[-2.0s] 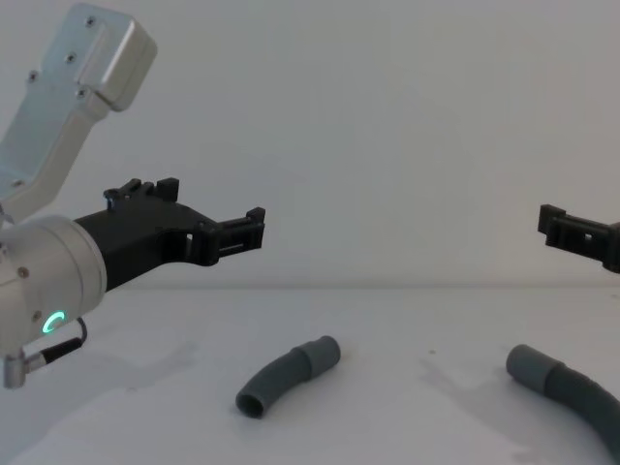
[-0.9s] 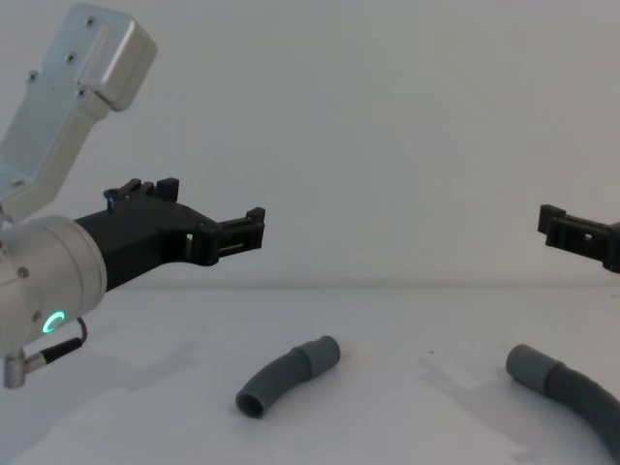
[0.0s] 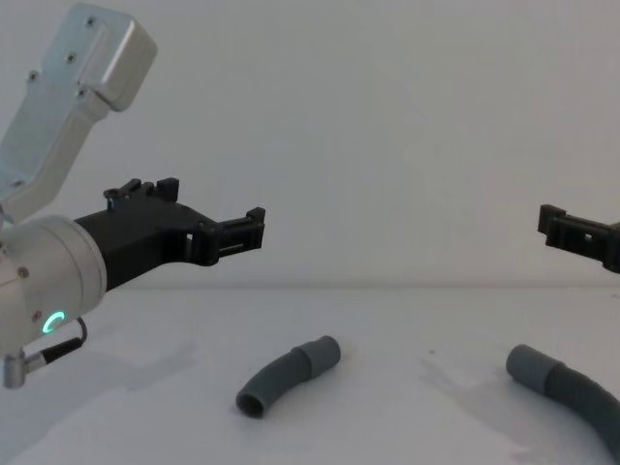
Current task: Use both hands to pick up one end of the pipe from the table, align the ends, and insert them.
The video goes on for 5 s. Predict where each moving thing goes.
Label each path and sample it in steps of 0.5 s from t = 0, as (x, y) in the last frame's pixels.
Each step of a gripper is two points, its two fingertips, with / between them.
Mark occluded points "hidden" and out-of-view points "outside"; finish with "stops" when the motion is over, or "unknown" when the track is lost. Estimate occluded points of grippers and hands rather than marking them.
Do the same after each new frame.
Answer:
left gripper: (259, 219)/(172, 187) (259, 219)/(172, 187) (271, 252)/(190, 216) (284, 286)/(208, 246) (294, 314)/(223, 271) (302, 320)/(232, 280) (313, 331)/(245, 292) (323, 343)/(255, 304) (331, 357)/(266, 318) (339, 365)/(272, 326) (341, 370)/(274, 331)

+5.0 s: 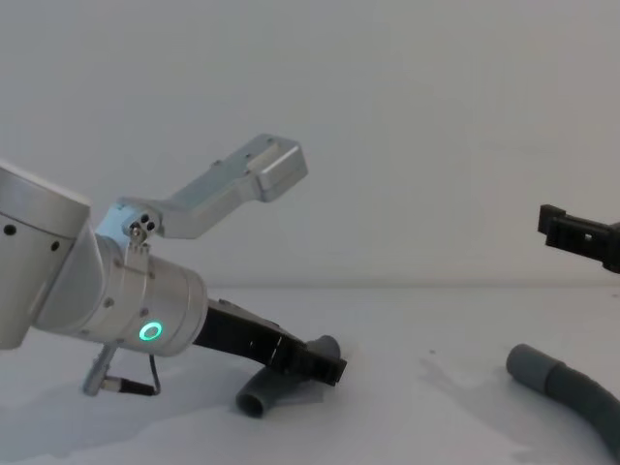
left gripper: (341, 370)/(274, 331) (340, 371)/(276, 335) (332, 368)/(284, 340) (321, 361)/(294, 346) stops
right gripper: (543, 219)/(618, 192) (543, 219)/(618, 192) (543, 219)/(618, 192) (543, 219)/(618, 192) (543, 225)/(618, 197) (552, 259)/(618, 230) (573, 314)/(618, 282) (575, 349)/(618, 314) (565, 372)/(618, 334) (561, 383)/(618, 344) (559, 392)/(618, 352)

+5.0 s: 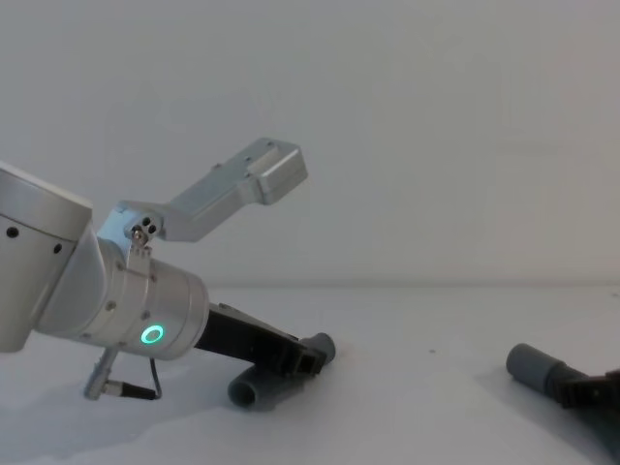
gray hose with white connector: (286, 368) (286, 368) (286, 368) (286, 368) (286, 368) (287, 366) (294, 342) (305, 303) (311, 284) (311, 296) (311, 305)
gray hose with socket end: (577, 393) (577, 393) (577, 393) (583, 391) (583, 391) (578, 369) (570, 345) (561, 318) (556, 302) stops
left gripper: (321, 361)/(294, 346) (321, 361)/(294, 346) (321, 361)/(294, 346) (321, 361)/(294, 346) (321, 361)/(294, 346) (323, 360)/(297, 344) (330, 338)/(305, 319) (340, 302)/(317, 279) (345, 287)/(327, 259) (344, 301)/(333, 271) (342, 311)/(337, 279)
right gripper: (559, 392)/(618, 352) (553, 400)/(618, 359) (551, 404)/(618, 363) (570, 400)/(600, 382) (573, 398)/(600, 382) (566, 377)/(596, 361) (557, 352)/(586, 335) (545, 326)/(574, 306) (542, 312)/(569, 289) (551, 317)/(575, 291) (561, 326)/(581, 297)

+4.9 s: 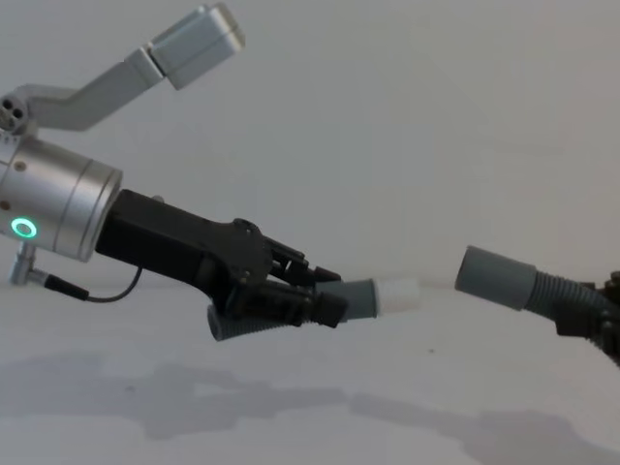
gray hose with white connector: (311, 305) (309, 302) (313, 308) (320, 316) (325, 317) (322, 318) (326, 318) (331, 318) (336, 318) (340, 319) (342, 323)
gray hose with socket end: (558, 300) (561, 322) (559, 326) (556, 325) (559, 325) (563, 336) (562, 343) (560, 347) (557, 347) (553, 346) (550, 344)
left gripper: (343, 312)/(337, 280) (338, 309)/(336, 277) (340, 316)/(340, 284) (346, 325)/(347, 292) (352, 325)/(354, 293) (348, 328)/(350, 296) (353, 328)/(355, 296) (357, 329)/(359, 297) (362, 330)/(364, 298) (366, 332)/(368, 299) (368, 335)/(371, 302)
right gripper: (559, 322)/(579, 293) (567, 346)/(586, 314) (560, 349)/(580, 317) (553, 346)/(573, 316) (556, 347)/(576, 316) (565, 360)/(582, 327) (564, 367)/(581, 333) (561, 371)/(579, 336) (557, 370)/(575, 336) (553, 369)/(570, 335) (547, 365)/(563, 331)

